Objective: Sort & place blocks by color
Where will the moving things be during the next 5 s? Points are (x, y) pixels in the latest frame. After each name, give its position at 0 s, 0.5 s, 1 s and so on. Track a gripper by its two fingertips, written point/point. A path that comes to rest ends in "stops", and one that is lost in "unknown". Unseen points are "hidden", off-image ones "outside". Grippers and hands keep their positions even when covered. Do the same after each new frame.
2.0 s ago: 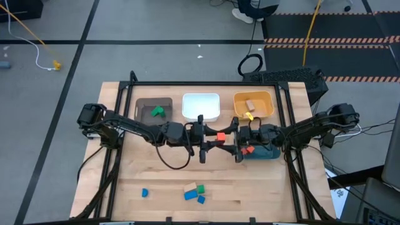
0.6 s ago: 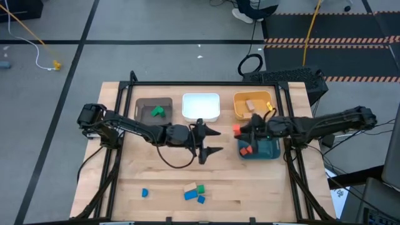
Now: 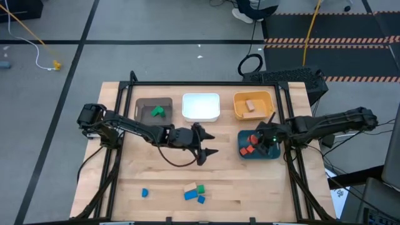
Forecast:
small blue block: (145, 193) (145, 193) (145, 193) (145, 193) (146, 192) (148, 190) (149, 188) hidden (195, 134) (196, 103) (197, 109)
robot's left gripper: (215, 138)/(218, 151) (207, 149)/(210, 160) (164, 163)/(170, 173) (139, 181)/(151, 188) (139, 192)/(152, 195) (140, 191)/(150, 193) (146, 190)/(149, 191) (164, 173)/(166, 175) (197, 135)/(198, 137) (198, 102)/(200, 104) (196, 101)/(198, 103)
robot's right gripper: (253, 146)/(255, 143) (251, 149)/(256, 141) (242, 150)/(244, 142) (240, 147)/(241, 137) (240, 147)/(241, 137) (239, 144)/(241, 134) (239, 142)/(241, 132) (238, 135)/(242, 125) (236, 132)/(240, 123) (235, 132)/(238, 122) (235, 130)/(237, 119)

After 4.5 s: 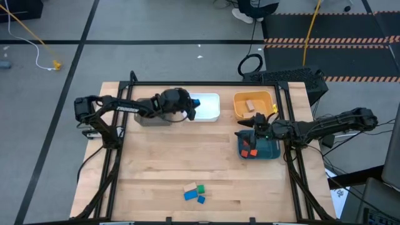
small blue block: (196, 103) (197, 109) (198, 116) stops
robot's left gripper: (198, 102)/(200, 104) (196, 101)/(198, 103) (199, 104)/(202, 109) (202, 143)/(203, 149) (188, 172)/(189, 178) (186, 178)/(187, 185) (189, 182)/(189, 190) (191, 182)/(191, 192) (189, 182)/(189, 192) (188, 180)/(188, 190) (189, 178)/(189, 185)
robot's right gripper: (235, 132)/(238, 122) (235, 130)/(237, 119) (235, 130)/(237, 119) (236, 135)/(235, 121) (232, 147)/(230, 133) (229, 156)/(227, 143) stops

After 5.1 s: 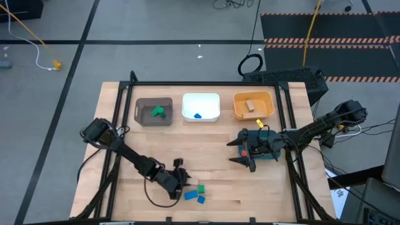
plain wooden block: (192, 181) (200, 160) (211, 142) (216, 133) (217, 126) (219, 124) (219, 124) (221, 121) (230, 110) (249, 104) (257, 105)
robot's left gripper: (190, 177)/(189, 183) (197, 162)/(197, 168) (210, 139)/(211, 145) (214, 130)/(215, 136) (216, 123)/(217, 129) (218, 120)/(219, 126) (218, 121)/(219, 127) (218, 118)/(221, 128) (216, 113)/(221, 126) (216, 117)/(221, 128) (215, 119)/(220, 130)
robot's right gripper: (228, 158)/(227, 144) (228, 154)/(227, 142) (225, 142)/(227, 137) (224, 133)/(226, 128) (224, 129)/(225, 124) (222, 125)/(224, 120) (221, 123)/(222, 120) (221, 122)/(222, 121) (231, 108)/(231, 108) (252, 104)/(253, 103) (258, 104)/(262, 102)

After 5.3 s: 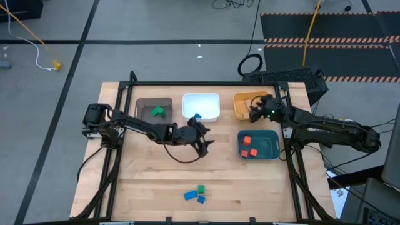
robot's left gripper: (211, 130)/(215, 140) (198, 165)/(199, 175) (190, 184)/(192, 194) (188, 189)/(191, 200) (193, 189)/(194, 201) (194, 190)/(195, 203) (192, 190)/(192, 195) (190, 176)/(190, 181) (196, 151)/(198, 157) (204, 112)/(207, 117) (199, 103)/(203, 107)
robot's right gripper: (250, 105)/(256, 102) (232, 119)/(233, 114) (225, 142)/(224, 136) (225, 155)/(223, 148) (226, 158)/(224, 150) (225, 156)/(224, 149) (225, 157)/(224, 149) (225, 157)/(224, 150) (225, 157)/(224, 150) (224, 154)/(223, 146) (224, 153)/(224, 145)

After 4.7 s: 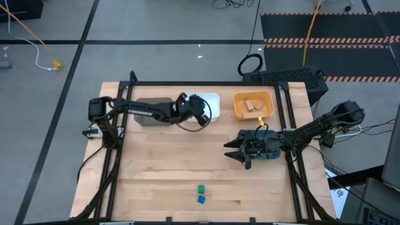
robot's left gripper: (201, 103)/(204, 107) (198, 102)/(203, 106) (200, 105)/(205, 110) (210, 136)/(212, 143) (198, 169)/(200, 176) (185, 175)/(188, 182) (179, 176)/(182, 183) (177, 181)/(180, 187) stops
robot's right gripper: (224, 153)/(224, 145) (224, 153)/(224, 145) (224, 153)/(224, 145) (224, 154)/(224, 146) (216, 154)/(217, 145) (212, 173)/(209, 163) (205, 181)/(202, 171) (205, 189)/(201, 179) (204, 195)/(198, 187) (208, 189)/(201, 182) (204, 190)/(197, 185)

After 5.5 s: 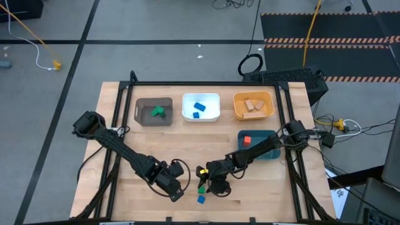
green cube: (201, 189) (200, 188) (201, 189) (207, 173) (213, 156) (219, 139) (221, 138) (222, 135) (220, 137) (217, 138) (215, 135)
robot's left gripper: (177, 181)/(180, 188) (177, 181)/(180, 188) (177, 180)/(181, 186) (178, 180)/(181, 186) (193, 165)/(196, 171) (207, 153)/(211, 159) (211, 151)/(213, 157) (214, 142)/(214, 148) (216, 135)/(216, 140) (218, 132)/(218, 137) (218, 131)/(219, 136)
robot's right gripper: (205, 192)/(198, 188) (204, 192)/(197, 187) (204, 192)/(199, 187) (200, 186)/(198, 182) (204, 162)/(202, 157) (221, 141)/(220, 136) (223, 140)/(224, 135) (224, 135)/(225, 130) (219, 142)/(220, 137) (217, 141)/(217, 136) (216, 137)/(216, 132)

